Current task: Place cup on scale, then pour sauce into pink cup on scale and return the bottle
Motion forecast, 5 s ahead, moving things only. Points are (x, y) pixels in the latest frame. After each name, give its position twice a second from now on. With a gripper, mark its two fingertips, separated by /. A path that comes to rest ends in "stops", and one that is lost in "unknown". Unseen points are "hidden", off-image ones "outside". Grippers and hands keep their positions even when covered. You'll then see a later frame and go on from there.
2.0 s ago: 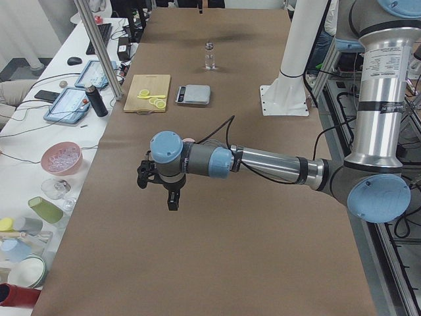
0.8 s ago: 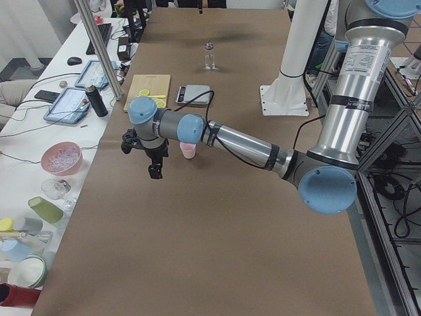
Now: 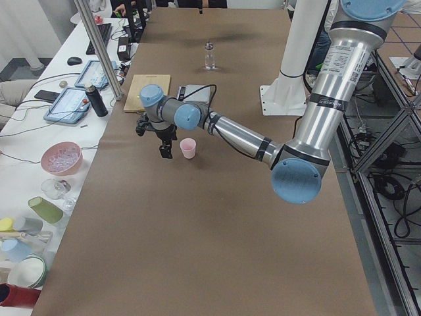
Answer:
pink plastic cup: (188, 148) (188, 148) (188, 148) (188, 148) (188, 148) (188, 148) (188, 148) (189, 148) (189, 147) (188, 141) (184, 128)
robot's left gripper: (170, 158)/(175, 141) (177, 160)/(181, 144) (182, 158)/(185, 142) (185, 154)/(187, 139) (186, 153)/(187, 142) (186, 155)/(187, 145) (187, 154)/(188, 145) (188, 154)/(188, 147) (189, 153)/(189, 148) (189, 149)/(189, 149) (184, 134)/(184, 133)

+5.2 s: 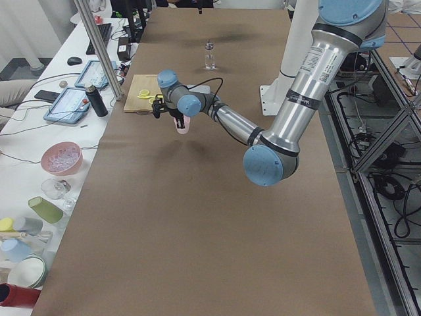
pink plastic cup: (182, 124) (185, 108) (187, 92) (189, 89) (192, 86) (195, 83) (195, 84) stops
robot's left gripper: (183, 126)/(183, 126) (184, 107)/(184, 106) (190, 95)/(190, 94) (196, 90)/(196, 89) (196, 86)/(196, 86) (196, 86)/(196, 85) (197, 87)/(197, 87) (198, 88)/(198, 87) (197, 92)/(196, 85) (198, 95)/(197, 83) (195, 96)/(195, 84)

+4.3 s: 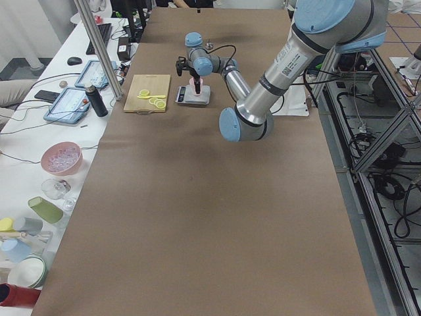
robot's left gripper: (198, 94)/(197, 83) (196, 95)/(196, 83) (191, 102)/(193, 89) (182, 113)/(184, 97) (179, 123)/(182, 107) stops
robot's right gripper: (200, 13)/(199, 7) (198, 12)/(197, 6) (193, 13)/(190, 7) (198, 13)/(193, 8) (206, 14)/(200, 10) (211, 17)/(203, 13) (211, 27)/(203, 22) (211, 36)/(204, 31) (215, 46)/(207, 41) (220, 57)/(212, 52) (220, 59)/(211, 53)

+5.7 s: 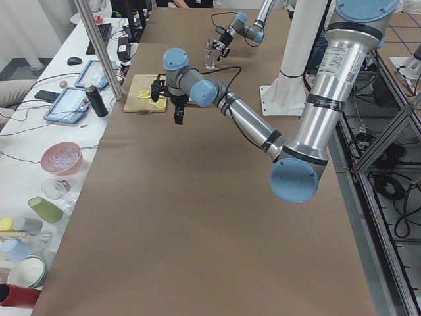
robot's right gripper: (217, 61)/(208, 55) (215, 64)/(207, 57) (215, 64)/(207, 58) (214, 64)/(206, 58) (214, 63)/(206, 58) (212, 64)/(205, 58) (212, 64)/(204, 58) (211, 64)/(204, 59) (210, 64)/(203, 59) (208, 63)/(203, 59) (207, 61)/(201, 57)

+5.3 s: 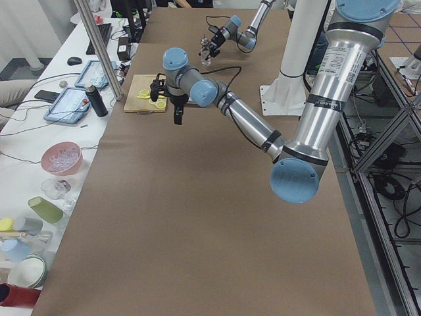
clear glass sauce bottle: (205, 53) (200, 47) (195, 42) (194, 45) (195, 47) (195, 49) (196, 52) (195, 55) (194, 57) stops
robot's left gripper: (179, 124)/(182, 108) (177, 137)/(181, 120) (174, 160)/(182, 142) (175, 172)/(183, 155) (177, 176)/(184, 157) (178, 177)/(186, 159) stops
robot's right gripper: (205, 59)/(199, 55) (198, 54)/(192, 49) (193, 51)/(187, 44) (191, 52)/(185, 43) (195, 56)/(189, 47) (195, 56)/(190, 47) (195, 56)/(189, 47) (194, 59)/(188, 50) (192, 62)/(186, 53) stops

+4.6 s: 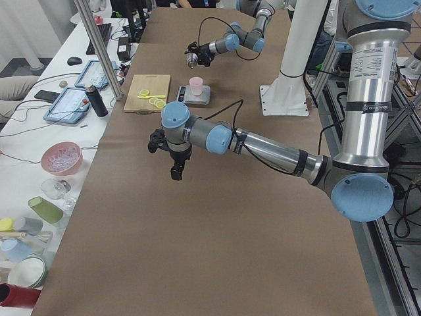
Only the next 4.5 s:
clear glass sauce bottle: (192, 59) (192, 59) (192, 59) (192, 59) (192, 59) (192, 56) (192, 52) (192, 48) (193, 45) (195, 44)
robot's left gripper: (179, 178)/(187, 160) (179, 179)/(187, 160) (179, 178)/(187, 160) (179, 179)/(187, 160) (179, 179)/(187, 160) (178, 178)/(186, 159) (176, 176)/(184, 158) (176, 176)/(183, 157) (173, 174)/(181, 156) (170, 173)/(179, 155)
robot's right gripper: (191, 61)/(185, 53) (190, 60)/(185, 52) (190, 59)/(185, 51) (189, 59)/(184, 52) (189, 59)/(184, 51) (190, 58)/(184, 49) (191, 55)/(185, 46) (191, 58)/(186, 49) (191, 51)/(186, 43) (193, 49)/(190, 43)

